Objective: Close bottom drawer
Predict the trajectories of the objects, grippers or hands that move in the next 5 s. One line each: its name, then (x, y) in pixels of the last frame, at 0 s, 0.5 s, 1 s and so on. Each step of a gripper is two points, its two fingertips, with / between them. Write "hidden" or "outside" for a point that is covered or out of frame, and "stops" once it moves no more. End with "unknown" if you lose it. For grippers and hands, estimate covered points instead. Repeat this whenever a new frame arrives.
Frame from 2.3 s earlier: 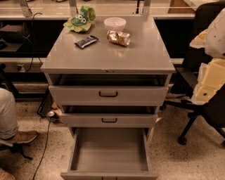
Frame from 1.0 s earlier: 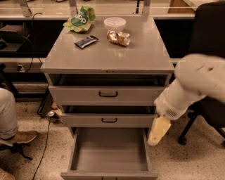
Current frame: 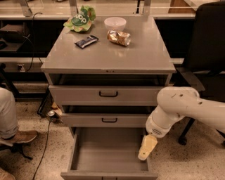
robot gripper: (140, 157)/(143, 159) (138, 168)/(142, 169) (137, 175)/(140, 176) (137, 179)/(140, 179) (138, 179)/(141, 179) (139, 179)/(142, 179) (139, 179)/(142, 179) (137, 179)/(140, 179) (135, 179)/(138, 179) stops

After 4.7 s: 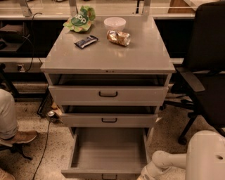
grey drawer with black handle: (109, 153) (109, 152) (109, 149) (109, 148) (109, 146) (109, 145) (110, 142) (110, 142) (110, 141) (110, 140) (110, 138)
robot gripper: (134, 179)/(137, 179) (132, 179)/(135, 179) (128, 175)/(130, 178) (126, 173)/(128, 175) (122, 168)/(124, 170) (121, 166)/(124, 168) (120, 161)/(122, 163) (120, 160)/(122, 162) (123, 157)/(125, 159) (126, 154)/(127, 156) (126, 151)/(127, 153)

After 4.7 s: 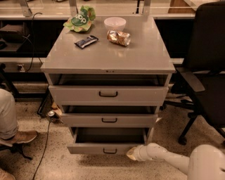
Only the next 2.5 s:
grey drawer with black handle: (110, 140) (110, 137) (110, 135) stops
robot gripper: (127, 153)/(128, 155) (126, 150)/(127, 152) (125, 146)/(126, 148) (125, 141)/(125, 143) (129, 138)/(129, 140) (133, 137)/(134, 139)

